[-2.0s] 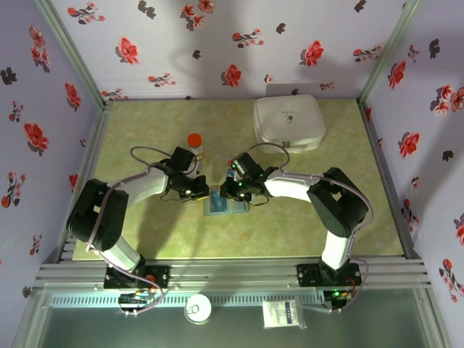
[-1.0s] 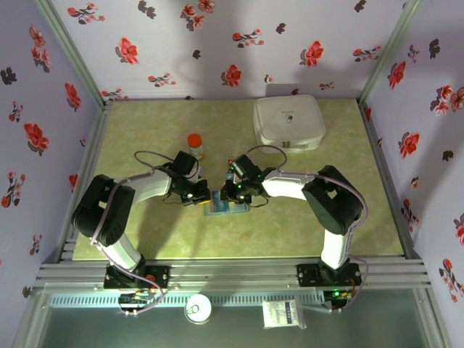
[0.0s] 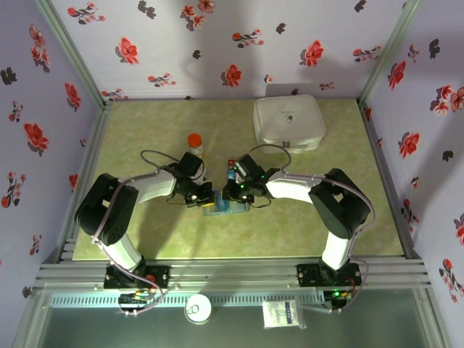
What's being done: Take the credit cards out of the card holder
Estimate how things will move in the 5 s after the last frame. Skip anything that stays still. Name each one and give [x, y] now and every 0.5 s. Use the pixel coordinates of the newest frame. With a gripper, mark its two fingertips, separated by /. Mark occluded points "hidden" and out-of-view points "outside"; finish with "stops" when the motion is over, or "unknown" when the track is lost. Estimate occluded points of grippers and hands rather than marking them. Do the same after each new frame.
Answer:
blue credit card: [222, 202] [222, 201] [221, 200] [223, 199] [230, 195] [236, 187] [241, 176] stops
robot's left gripper: [214, 203]/[214, 203] [213, 202]/[213, 202] [213, 202]/[213, 202] [212, 201]/[212, 201] [211, 200]/[211, 200] [210, 196]/[210, 196] [205, 203]/[205, 203] [204, 202]/[204, 202] [198, 199]/[198, 199] [197, 199]/[197, 199] [200, 196]/[201, 195]
robot's right gripper: [225, 197]/[229, 198] [226, 198]/[230, 199] [224, 199]/[227, 200] [228, 197]/[228, 198] [233, 194]/[234, 194] [242, 186]/[243, 186] [252, 169]/[252, 169] [244, 164]/[244, 164] [240, 165]/[241, 164] [243, 170]/[243, 167] [240, 164]/[242, 161]

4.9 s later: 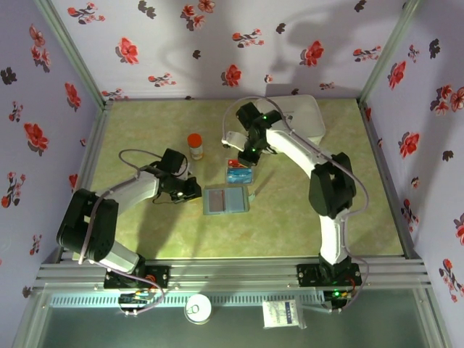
robot's left gripper: [199, 196]/[200, 196] [205, 196]/[205, 196] [205, 201]/[205, 201] [205, 202]/[205, 202] [204, 203]/[204, 203] [204, 203]/[204, 203] [201, 203]/[201, 203] [206, 193]/[209, 192] [211, 197]/[216, 195] [211, 199]/[217, 197] [214, 200]/[217, 198]
robot's right gripper: [243, 164]/[244, 160] [233, 174]/[236, 173] [219, 182]/[223, 183] [216, 190]/[220, 192] [214, 197]/[219, 198] [218, 199]/[223, 200] [223, 200]/[227, 200] stops

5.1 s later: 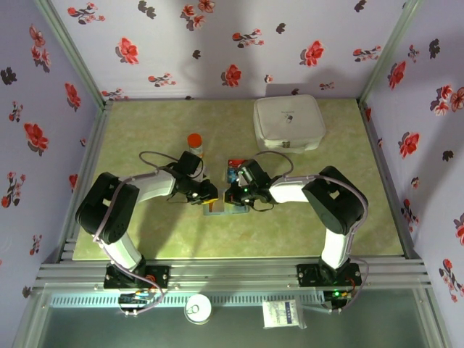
robot's left gripper: [214, 200]/[217, 198] [213, 200]/[218, 198] [216, 201]/[220, 199] [221, 197]/[226, 195] [230, 197]/[240, 194] [235, 200]/[245, 197] [232, 194]/[241, 191] [213, 193]/[221, 190] [209, 197]/[211, 196] [209, 203]/[209, 203] [209, 203]/[209, 203]
robot's right gripper: [226, 200]/[226, 200] [229, 200]/[230, 200] [229, 200]/[230, 200] [234, 192]/[236, 192] [258, 185]/[261, 186] [260, 187]/[263, 188] [254, 190]/[258, 191] [233, 192]/[238, 193] [223, 195]/[228, 195] [221, 199]/[226, 200] [219, 198]/[223, 199]

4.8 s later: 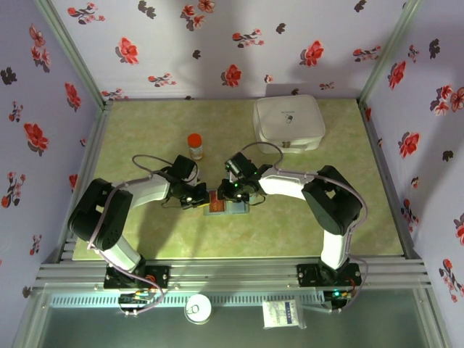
red credit card: [217, 202] [218, 202] [218, 202] [219, 202] [219, 202] [219, 202] [219, 201] [219, 200] [222, 200] [228, 199] [231, 198]
robot's right gripper: [220, 198]/[224, 199] [219, 199]/[223, 200] [220, 199]/[225, 200] [222, 198]/[226, 199] [223, 199]/[228, 200] [223, 200]/[228, 201] [222, 200]/[226, 201] [224, 199]/[226, 199] [228, 198]/[229, 199] [235, 197]/[235, 197] [233, 196]/[235, 197]

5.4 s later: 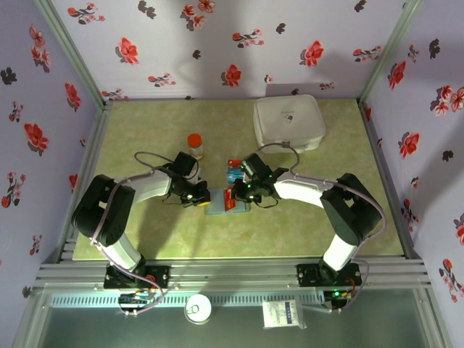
red credit card: [231, 198] [233, 196] [244, 184] [251, 172] [241, 159] [241, 160] stops
robot's right gripper: [233, 197]/[235, 197] [235, 195]/[235, 195] [248, 185]/[249, 185] [253, 170]/[253, 170] [243, 154]/[243, 154] [243, 157]/[243, 157] [242, 155]/[242, 151] [232, 157]/[236, 155] [218, 187]/[224, 187] [215, 202]/[220, 203] [219, 202]/[225, 202]

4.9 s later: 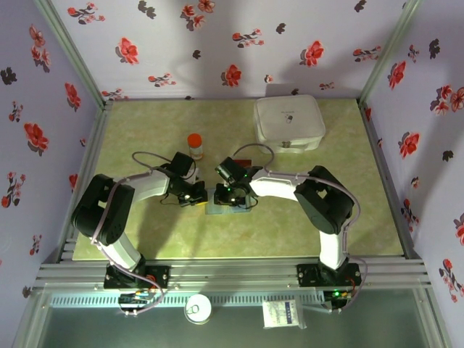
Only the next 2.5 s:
robot's left gripper: [206, 201]/[206, 201] [204, 197]/[204, 197] [172, 185]/[190, 180] [136, 176]/[163, 171] [120, 172]/[146, 167] [126, 167]/[151, 164]
robot's right gripper: [218, 202]/[223, 202] [223, 200]/[230, 200] [252, 180]/[277, 183] [296, 172]/[322, 174] [311, 165]/[336, 168] [311, 161]/[336, 165]

